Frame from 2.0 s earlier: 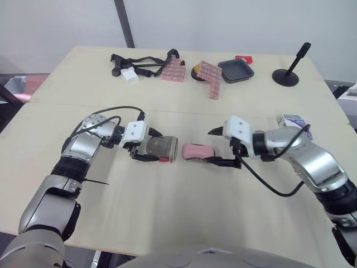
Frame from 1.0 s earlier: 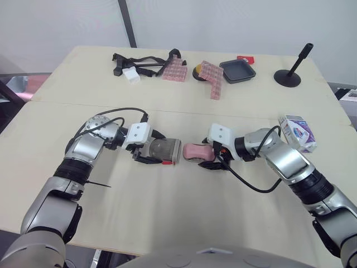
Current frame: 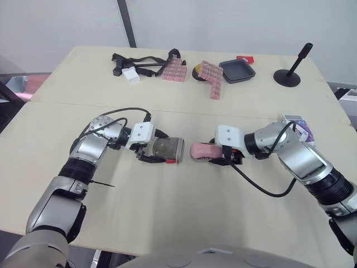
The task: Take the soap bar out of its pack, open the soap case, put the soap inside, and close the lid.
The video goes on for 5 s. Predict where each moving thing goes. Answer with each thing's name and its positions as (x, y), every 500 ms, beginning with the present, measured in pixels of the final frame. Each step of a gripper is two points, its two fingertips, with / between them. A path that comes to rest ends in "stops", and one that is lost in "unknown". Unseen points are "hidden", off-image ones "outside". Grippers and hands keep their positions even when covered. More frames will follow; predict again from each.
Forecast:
pink soap bar in slim tray: (206, 151) (204, 149) (201, 146) (198, 144) (193, 144) (189, 145) (189, 145) (188, 145) (187, 145) (189, 144) (194, 143)
translucent gray soap case with red latch: (168, 149) (174, 147) (180, 146) (185, 144) (186, 144) (186, 145) (187, 145) (185, 145) (185, 145) (187, 145) (191, 144)
left gripper: (170, 137)/(166, 161) (175, 136)/(172, 159) (180, 134)/(178, 157) (185, 132)/(185, 156) (186, 133)/(185, 156) (186, 133)/(185, 156) (187, 133)/(185, 157) (185, 133)/(184, 157) (185, 133)/(184, 157) (187, 133)/(186, 157) (192, 132)/(191, 156)
right gripper: (209, 142)/(208, 161) (206, 141)/(206, 159) (204, 139)/(204, 156) (202, 138)/(202, 154) (209, 136)/(209, 157) (214, 135)/(213, 158) (208, 142)/(208, 152) (204, 145)/(203, 147) (211, 141)/(210, 143) (220, 138)/(218, 140) (213, 144)/(212, 144)

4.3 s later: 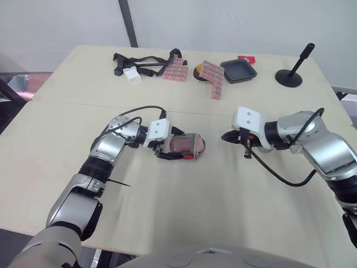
pink soap bar in slim tray: (187, 145) (192, 144) (197, 143) (202, 142) (203, 143) (204, 145) (205, 146) (205, 147) (209, 149) (220, 150) (232, 151)
translucent gray soap case with red latch: (185, 145) (189, 144) (194, 144) (199, 143) (200, 145) (201, 147) (202, 148) (202, 147) (206, 150) (217, 151) (230, 152)
left gripper: (185, 133)/(184, 157) (190, 132)/(189, 157) (195, 131)/(194, 156) (200, 130)/(199, 156) (201, 131)/(200, 158) (203, 133)/(201, 159) (203, 134)/(202, 160) (203, 133)/(202, 160) (199, 134)/(197, 161) (196, 131)/(195, 157) (208, 127)/(210, 152)
right gripper: (222, 136)/(221, 138) (216, 141)/(215, 142) (210, 147)/(208, 146) (204, 152)/(202, 150) (203, 153)/(201, 151) (202, 153)/(200, 151) (201, 154)/(199, 151) (202, 154)/(200, 152) (207, 156)/(205, 156) (220, 152)/(220, 159) (235, 144)/(238, 160)

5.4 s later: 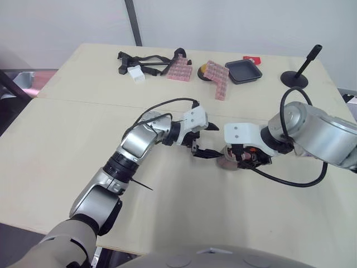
pink soap bar in slim tray: (230, 158) (228, 156) (227, 153) (226, 151) (226, 151) (220, 152) (213, 154) (206, 155) (208, 153) stops
translucent gray soap case with red latch: (229, 159) (227, 156) (226, 154) (224, 152) (225, 152) (218, 153) (212, 155) (206, 156) (208, 154) stops
clear domed soap case lid: hidden hidden hidden (267, 143) (267, 143) hidden hidden hidden (263, 141) stops
left gripper: (219, 130)/(224, 155) (221, 132)/(225, 157) (223, 134)/(226, 160) (224, 137)/(227, 162) (224, 141)/(226, 158) (216, 142)/(219, 160) (209, 144)/(212, 162) (202, 145)/(204, 164) (204, 143)/(207, 162) stops
right gripper: (234, 150)/(237, 165) (232, 148)/(234, 163) (230, 146)/(232, 161) (228, 144)/(230, 159) (228, 144)/(230, 159) (227, 144)/(226, 163) (226, 144)/(222, 166) (224, 145)/(218, 170) (263, 154)/(247, 174) (319, 171)/(294, 180) (325, 166)/(300, 170)

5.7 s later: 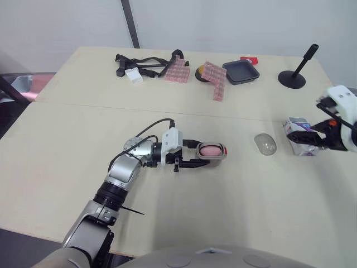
pink soap bar in slim tray: (211, 153) (213, 153) (215, 153) (216, 153) stops
translucent gray soap case with red latch: (211, 154) (214, 154) (216, 154) (217, 154) stops
clear domed soap case lid: (266, 144) (269, 146) (272, 149) (275, 154) (275, 155) (274, 154) (271, 153) (257, 140) (239, 134) (231, 144) (226, 147)
left gripper: (208, 143)/(210, 162) (210, 143)/(213, 162) (212, 143)/(215, 162) (213, 143)/(216, 162) stops
right gripper: (304, 131)/(287, 136) (279, 138)/(266, 140) (265, 143)/(255, 144) (268, 146)/(258, 147) (276, 149)/(267, 149) (272, 157)/(263, 157) (272, 155)/(266, 156) (262, 138)/(254, 147) (244, 126)/(241, 144) (234, 134)/(235, 154) (229, 136)/(230, 156)

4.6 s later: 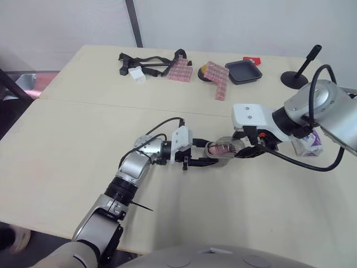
clear domed soap case lid: (230, 147) (225, 147) (221, 146) (219, 146) (219, 146) (218, 146) (215, 146) (211, 146) stops
right gripper: (233, 136)/(234, 156) (228, 136)/(229, 155) (223, 136)/(225, 155) (222, 135)/(222, 154) (221, 135)/(222, 155) (222, 136)/(223, 155) (228, 138)/(228, 161) (234, 141)/(233, 166) (229, 131)/(229, 157) (216, 133)/(218, 160) (209, 133)/(210, 159)

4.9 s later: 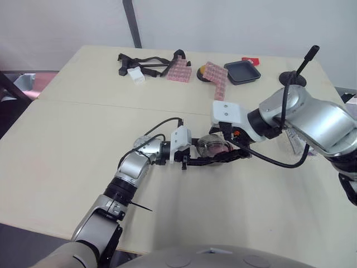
pink soap bar in slim tray: (218, 152) (218, 152) (217, 152) (215, 152) (213, 152) stops
translucent gray soap case with red latch: (218, 154) (218, 154) (218, 154) (216, 154) (213, 154) stops
left gripper: (214, 142)/(217, 161) (215, 142)/(217, 160) (214, 142)/(217, 160) (211, 143)/(215, 161) (209, 143)/(212, 161) stops
right gripper: (209, 133)/(211, 160) (209, 134)/(208, 155) (212, 131)/(210, 150) (218, 133)/(215, 152) (220, 135)/(216, 155) (219, 135)/(215, 155) (216, 135)/(213, 155) (215, 136)/(212, 155) stops

